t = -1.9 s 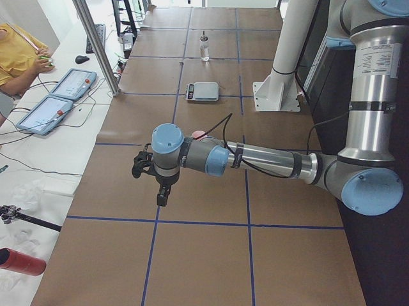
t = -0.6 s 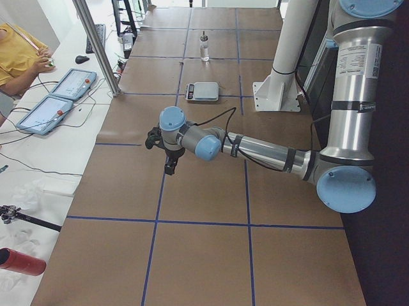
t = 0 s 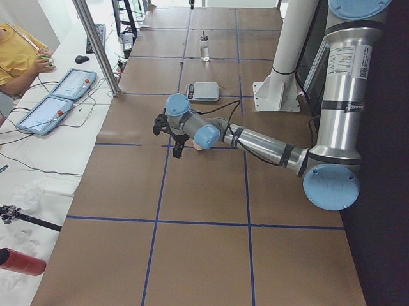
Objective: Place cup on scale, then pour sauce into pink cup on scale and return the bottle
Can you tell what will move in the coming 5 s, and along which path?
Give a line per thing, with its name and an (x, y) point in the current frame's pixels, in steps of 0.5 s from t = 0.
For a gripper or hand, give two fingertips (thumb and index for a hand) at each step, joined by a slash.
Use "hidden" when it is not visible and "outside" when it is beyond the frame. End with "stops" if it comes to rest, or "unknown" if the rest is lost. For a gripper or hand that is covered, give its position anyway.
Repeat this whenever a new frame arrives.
pink cup: (199, 141) (199, 141) (199, 141) (199, 141) (198, 140) (198, 139) (197, 115) (196, 87) (200, 82) (204, 81) (203, 83)
robot's left gripper: (180, 156)/(186, 139) (186, 148)/(189, 132) (191, 150)/(193, 135) (195, 151)/(198, 136) (197, 150)/(200, 137) (198, 143)/(198, 141) (185, 114)/(185, 113) (198, 87)/(198, 87) (204, 83)/(204, 82) (205, 84)/(205, 84) (206, 85)/(206, 81)
robot's right gripper: (194, 10)/(192, 6) (193, 11)/(192, 7) (193, 11)/(192, 8) (193, 11)/(192, 8) (193, 11)/(192, 8) (192, 11)/(191, 8) (191, 11)/(190, 7) (191, 13)/(190, 10) (191, 15)/(190, 12) stops

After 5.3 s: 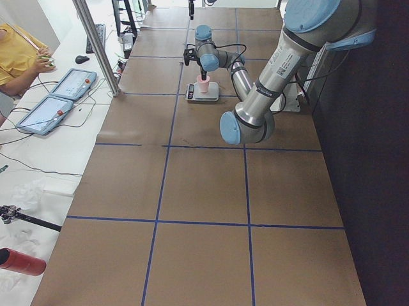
thin rod with green handle: (27, 40) (27, 40) (27, 40) (27, 40) (27, 40) (27, 40) (27, 40) (27, 40) (27, 40) (28, 37) (30, 32)
robot's left gripper: (205, 80)/(204, 72) (199, 75)/(199, 64) (198, 77)/(198, 66) (197, 77)/(197, 66) (196, 76)/(196, 64) (196, 75)/(196, 63) (195, 76)/(195, 64) (192, 77)/(192, 65) stops
robot's right gripper: (193, 20)/(192, 17) (194, 22)/(194, 19) (204, 27)/(204, 24) (211, 35)/(212, 30) (216, 36)/(216, 30) (216, 40)/(215, 34) (216, 46)/(216, 40) (214, 48)/(214, 41) (213, 50)/(214, 43) (212, 50)/(212, 43) (209, 50)/(210, 43)

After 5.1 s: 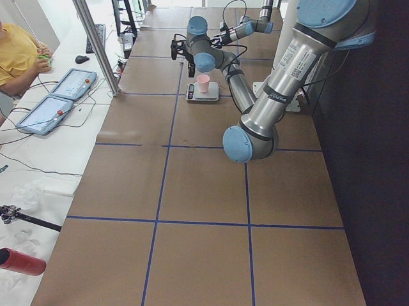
thin rod with green handle: (31, 30) (32, 29) (33, 29) (34, 29) (36, 29) (38, 29) (39, 28) (41, 28) stops
robot's left gripper: (191, 77)/(191, 64) (191, 77)/(191, 64) (191, 76)/(191, 64) (191, 76)/(191, 63) (191, 76)/(191, 63) (191, 76)/(191, 63) (188, 78)/(188, 64) (182, 86)/(183, 71) (175, 97)/(178, 82) stops
robot's right gripper: (209, 50)/(210, 43) (207, 52)/(208, 45) (205, 54)/(206, 47) (204, 56)/(204, 49) (201, 53)/(201, 48) (197, 49)/(197, 43) (195, 54)/(194, 47) (194, 58)/(192, 50) (192, 59)/(189, 49) (193, 61)/(190, 52) (193, 62)/(190, 53)

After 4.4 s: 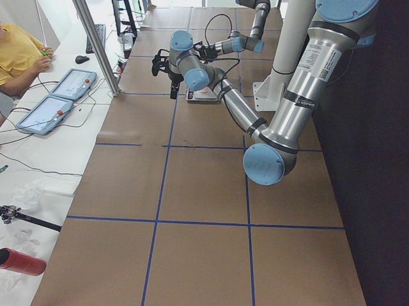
hand on the left: (45, 56)/(50, 59) (46, 56)/(51, 60) (46, 57)/(51, 60) (47, 56)/(54, 59) (51, 56)/(60, 58) (54, 55)/(64, 58) (54, 55)/(64, 59) (53, 55)/(63, 59) (53, 55)/(63, 59) (52, 55)/(62, 59) (50, 55)/(59, 61)
robot's right gripper: (192, 61)/(189, 51) (193, 62)/(190, 53) (194, 62)/(190, 54) (193, 60)/(190, 52) (192, 58)/(189, 51) (192, 57)/(189, 50) (192, 58)/(189, 51) (194, 61)/(192, 52) (196, 66)/(194, 56) (197, 65)/(196, 58) (195, 55)/(196, 50)

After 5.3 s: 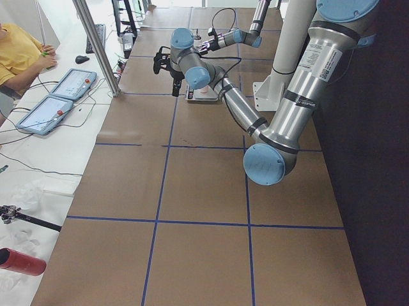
robot's left gripper: (176, 96)/(179, 80) (176, 94)/(179, 78) (176, 93)/(179, 77) (176, 93)/(179, 77) (176, 93)/(179, 77) (176, 94)/(179, 78) (176, 93)/(179, 77) (177, 97)/(180, 81) (175, 113)/(180, 97) (167, 127)/(175, 112) (158, 159)/(170, 143)
robot's right gripper: (195, 54)/(196, 50) (195, 55)/(197, 51) (196, 55)/(197, 51) (196, 55)/(197, 50) (196, 56)/(198, 49) (200, 54)/(202, 48) (208, 51)/(208, 44) (216, 44)/(216, 37) (219, 43)/(217, 36) (214, 36)/(212, 29) (208, 25)/(206, 19)

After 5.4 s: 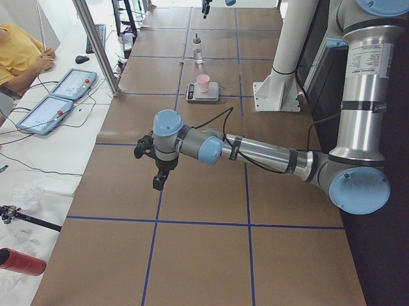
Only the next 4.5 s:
robot's left gripper: (161, 188)/(171, 170) (165, 209)/(173, 189) (170, 208)/(177, 187) (165, 204)/(171, 183) (164, 207)/(170, 186) (162, 205)/(168, 184) (156, 201)/(164, 180) (157, 208)/(164, 187) (152, 215)/(159, 192) (156, 218)/(164, 194)
robot's right gripper: (206, 19)/(204, 14) (202, 13)/(201, 8) stops

